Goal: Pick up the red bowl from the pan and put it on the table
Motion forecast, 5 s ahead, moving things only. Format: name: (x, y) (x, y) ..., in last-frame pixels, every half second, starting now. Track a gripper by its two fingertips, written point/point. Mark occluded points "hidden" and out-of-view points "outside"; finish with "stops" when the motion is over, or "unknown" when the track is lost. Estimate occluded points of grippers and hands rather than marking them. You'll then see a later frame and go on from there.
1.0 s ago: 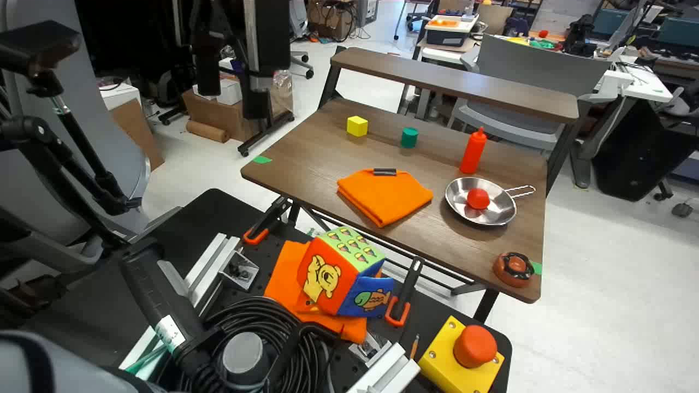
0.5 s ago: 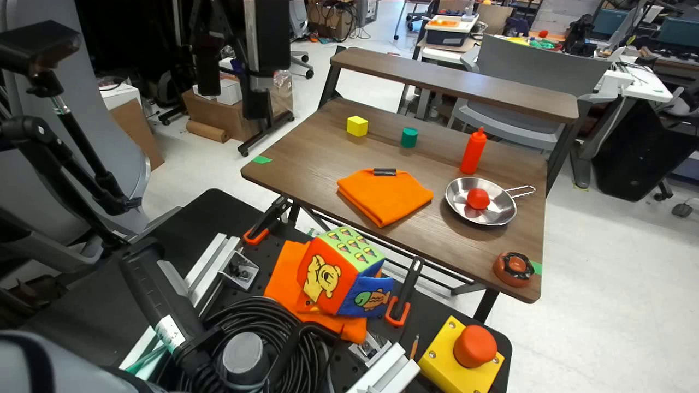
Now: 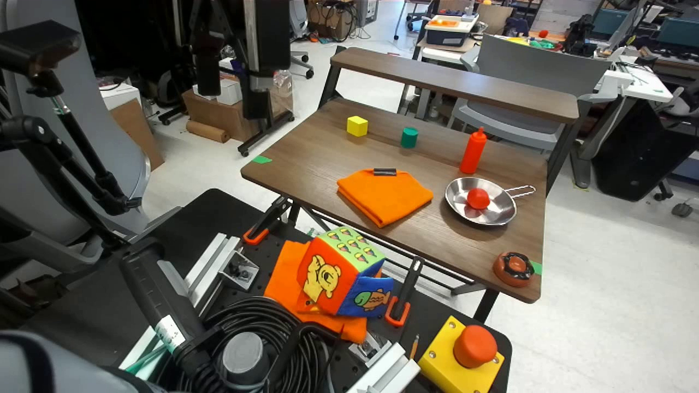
gripper: (257, 116)/(214, 95) (258, 115)/(215, 94) (343, 59)/(300, 29) (513, 60)/(472, 12) (550, 139)/(517, 95) (528, 178)/(503, 140) (507, 190)/(487, 156) (496, 198)/(479, 167) (486, 208)/(471, 179) (483, 216)/(473, 195) (481, 212)/(475, 198)

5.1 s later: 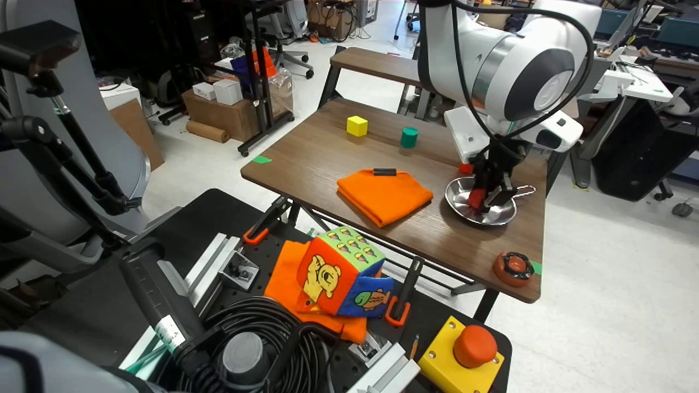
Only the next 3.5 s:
small round red object: (478, 199) (470, 157) (458, 120) (428, 125) (423, 154) stops
gripper: (481, 212)/(475, 198) (485, 186)/(478, 172) (458, 133)/(452, 120) (427, 137)/(424, 125) (424, 167)/(422, 157) (423, 169)/(420, 158) (420, 170)/(415, 152) (424, 119)/(420, 95)

